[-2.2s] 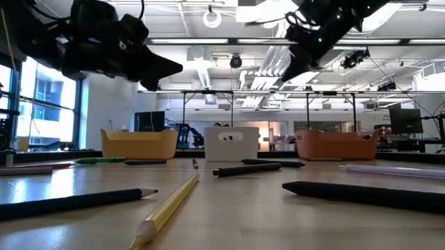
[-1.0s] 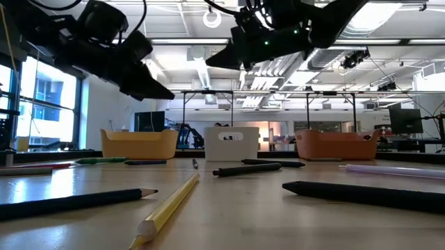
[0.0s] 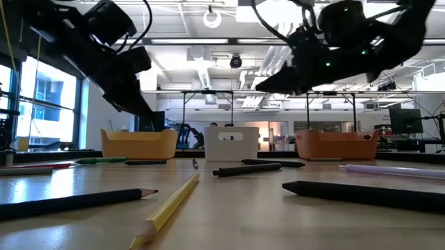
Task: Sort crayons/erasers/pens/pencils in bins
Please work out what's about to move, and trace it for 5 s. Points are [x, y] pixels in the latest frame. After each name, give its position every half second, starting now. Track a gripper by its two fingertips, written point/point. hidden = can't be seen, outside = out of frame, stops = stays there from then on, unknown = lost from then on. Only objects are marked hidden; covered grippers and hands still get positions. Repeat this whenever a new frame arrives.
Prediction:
dark blue crayon: [146, 162] [146, 162] [146, 162] [147, 162] [147, 139] [147, 117] [142, 135] hidden hidden hidden hidden
robot's left gripper: [156, 119]/[156, 119] [150, 143]/[151, 143] [151, 161]/[153, 162] [147, 166]/[147, 166] [157, 136]/[157, 136] [148, 108]/[148, 109] [143, 139]/[143, 139] [146, 147]/[146, 147] [147, 144]/[150, 145] [160, 101]/[161, 101] [170, 72]/[170, 72]
robot's right gripper: [256, 87]/[256, 87] [273, 80]/[273, 80] [274, 78]/[274, 78] [274, 78]/[274, 78] [274, 78]/[274, 78] [274, 79]/[274, 79] [274, 79]/[274, 79] [274, 79]/[274, 79] [274, 81]/[274, 81] stops

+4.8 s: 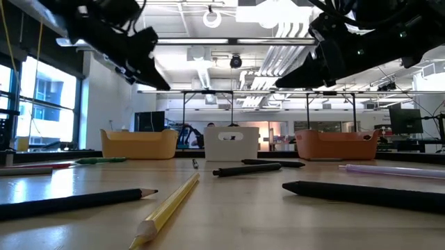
lavender pen: [399, 172] [399, 172] [399, 172] [399, 172] [399, 172] [386, 154] [312, 99] [247, 91] hidden hidden hidden
white plastic bin: [232, 144] [232, 144] [232, 144] [232, 144] [232, 144] [232, 144] [232, 144] [232, 144] [234, 144] [239, 144] [243, 144]
robot's left gripper: [168, 87]/[168, 87] [163, 55]/[163, 55] [155, 52]/[155, 52] stops
robot's right gripper: [275, 85]/[275, 85] [277, 86]/[277, 86] [352, 114]/[352, 115] [441, 163]/[443, 163] outside outside [335, 91]/[335, 92] [242, 91]/[243, 92] [241, 141]/[242, 142] [241, 147]/[243, 147] [232, 124]/[235, 124]

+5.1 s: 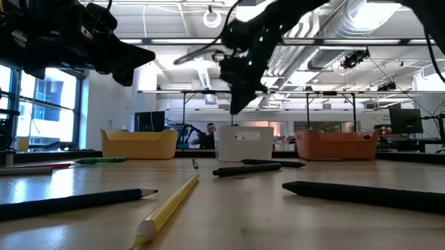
robot's left gripper: [155, 55]/[155, 55] [155, 55]/[155, 55] [155, 56]/[155, 56] [155, 58]/[155, 58] [154, 58]/[154, 57] [153, 82]/[153, 82] [109, 91]/[107, 89] [48, 132]/[47, 131] [57, 158]/[58, 157] [49, 172]/[51, 172] [57, 170]/[57, 170]
robot's right gripper: [233, 113]/[235, 113] [247, 130]/[247, 130] [235, 126]/[236, 126] [231, 122]/[231, 122] [236, 98]/[236, 98] [264, 106]/[264, 106] [268, 104]/[268, 104] [268, 104]/[268, 104] [271, 100]/[271, 100] stops

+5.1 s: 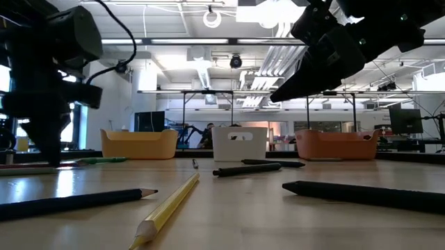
red pencil: [36, 166] [78, 144] [119, 104] [160, 59] [176, 40] [184, 39] [226, 48] [282, 91] [328, 128] [331, 137] hidden
robot's left gripper: [67, 165]/[67, 165] [117, 134]/[117, 134] [178, 56]/[178, 56] [189, 14]/[189, 14] [190, 11]/[190, 10] outside [165, 6]/outside [158, 10]/[158, 10] stops
robot's right gripper: [271, 100]/[271, 100] [261, 95]/[261, 95] [223, 78]/[223, 79] [182, 19]/[185, 37] [171, 18]/[171, 21] [171, 23]/[171, 24] [232, 50]/[232, 50] [302, 99]/[302, 98] [323, 133]/[323, 133] [328, 142]/[328, 142] [330, 146]/[330, 145]

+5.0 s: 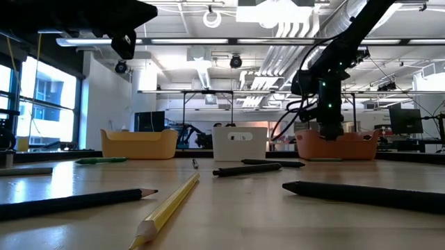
black pen: [273, 163] [273, 163] [273, 163] [273, 163] [273, 163] [273, 163] [273, 163] [273, 163] [266, 151] [249, 117] [238, 104]
robot's left gripper: [158, 12]/[158, 12] [158, 12]/[158, 12] [158, 12]/[158, 12] [158, 12]/[158, 12] [158, 12]/[158, 12] [158, 15]/[158, 15] [154, 30]/[154, 30] [153, 29]/[153, 29] [155, 32]/[155, 32] [159, 47]/[159, 47] [159, 54]/[159, 54]
robot's right gripper: [330, 146]/[330, 145] [331, 145]/[331, 140] [324, 114]/[325, 113] [283, 74]/[283, 74] [275, 86]/[275, 86] [286, 106]/[286, 106] [289, 140]/[293, 142] [290, 167]/[295, 166] [295, 172]/[295, 171] [262, 92]/[263, 92] [244, 112]/[245, 112]

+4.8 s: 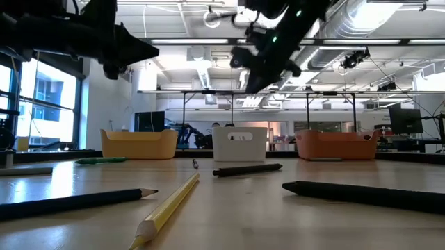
black pen: [236, 93] [240, 119] [245, 133] hidden hidden hidden hidden hidden hidden hidden hidden
robot's left gripper: [159, 52]/[159, 52] [159, 55]/[159, 55] [158, 55]/[158, 55] [159, 57]/[159, 57] [159, 60]/[159, 60] [158, 67]/[158, 67] [160, 71]/[160, 71] [153, 84]/[153, 84] [117, 121]/[117, 121] [101, 132]/[103, 128] [51, 154]/[49, 150]
robot's right gripper: [248, 94]/[249, 94] [245, 126]/[246, 126] [246, 132]/[247, 133] [244, 133]/[249, 134] [230, 97]/[231, 97] [248, 81]/[248, 81] [263, 80]/[263, 80] [262, 71]/[262, 71] [263, 72]/[263, 72] [263, 76]/[263, 76] [263, 76]/[263, 76]

